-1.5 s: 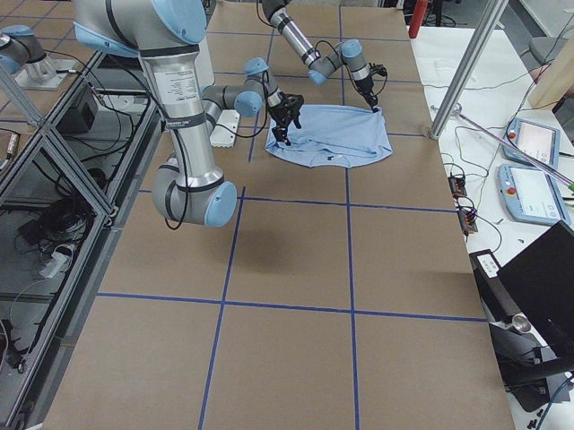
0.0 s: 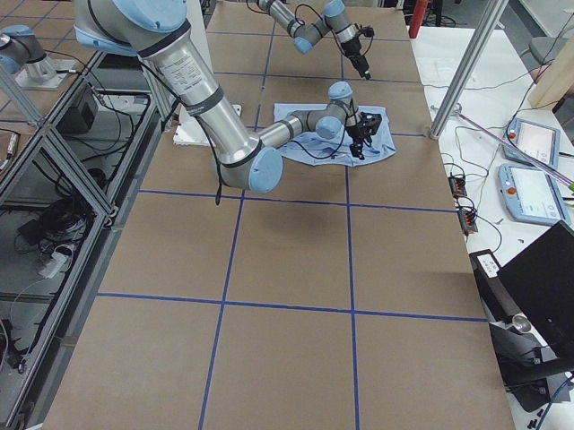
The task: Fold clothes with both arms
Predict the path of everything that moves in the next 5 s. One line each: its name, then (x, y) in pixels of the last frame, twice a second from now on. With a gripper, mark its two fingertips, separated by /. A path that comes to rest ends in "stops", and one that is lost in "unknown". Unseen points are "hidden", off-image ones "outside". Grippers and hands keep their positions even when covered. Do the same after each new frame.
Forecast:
robot's right gripper: (374, 144)/(367, 160) (383, 142)/(376, 156) (380, 145)/(375, 156) (378, 148)/(375, 155) (377, 151)/(377, 151) (390, 147)/(390, 147) (393, 152)/(393, 152) (397, 162)/(397, 162) (397, 159)/(396, 164) (359, 148)/(354, 159) (308, 140)/(299, 152)

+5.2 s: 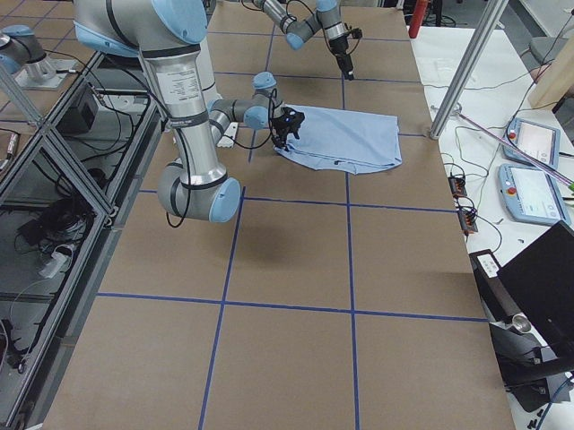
robot's left gripper: (346, 80)/(350, 81) (343, 77)/(347, 78) (343, 76)/(347, 78) (343, 76)/(347, 78) (343, 76)/(347, 78) (343, 76)/(347, 77) (340, 76)/(345, 77) (311, 90)/(316, 92) (286, 104)/(290, 107) (280, 107)/(284, 111) (279, 109)/(283, 113)
robot's right gripper: (295, 140)/(285, 151) (290, 142)/(280, 154) (289, 145)/(279, 156) (288, 148)/(279, 157) (288, 147)/(279, 156) (288, 149)/(283, 154) (286, 148)/(285, 149) stops

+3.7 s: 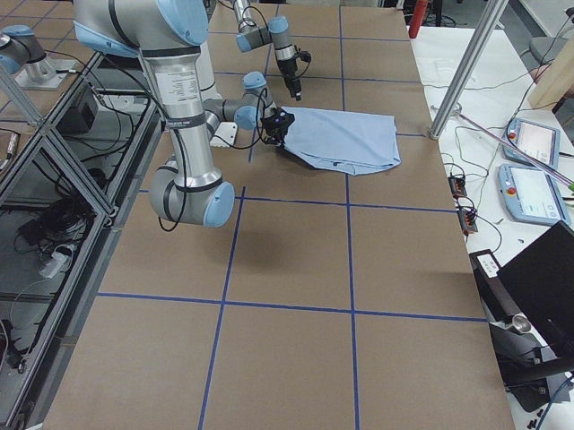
light blue shirt: (339, 140) (339, 140) (339, 140) (334, 138) (326, 135) (317, 132) (311, 129) (311, 128) (316, 130) (322, 133) (324, 134)
robot's left gripper: (296, 98)/(301, 101) (282, 106)/(287, 109) (279, 108)/(283, 112) (280, 111)/(282, 112) (282, 105)/(282, 105) (267, 94)/(267, 94) (254, 87)/(254, 87) (275, 77)/(275, 77) (300, 83)/(300, 83) (331, 92)/(331, 92) (363, 92)/(366, 96)
robot's right gripper: (284, 146)/(283, 147) (284, 147)/(283, 148) (283, 147)/(283, 148) (283, 147)/(283, 148) (283, 146)/(283, 146) (268, 134)/(268, 135) (252, 127)/(251, 128) (274, 125)/(273, 126) (304, 128)/(304, 129) (325, 137)/(324, 138) (365, 143)/(360, 153)

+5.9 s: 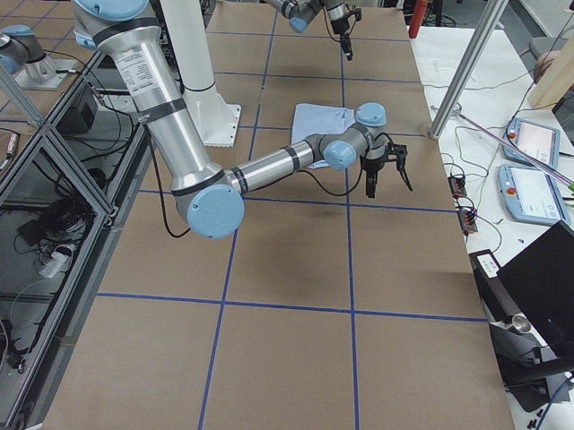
robot's left gripper: (351, 58)/(350, 62) (358, 20)/(355, 25) (356, 4)/(352, 10) outside/(349, 1) outside outside outside outside stops
robot's right gripper: (374, 178)/(372, 197) (367, 214)/(367, 236) (354, 245)/(353, 272) (344, 250)/(343, 278) (326, 246)/(325, 274) (320, 252)/(320, 280) (320, 249)/(320, 277) (320, 249)/(320, 277) (322, 249)/(322, 277) (321, 248)/(322, 276) (313, 250)/(312, 278)

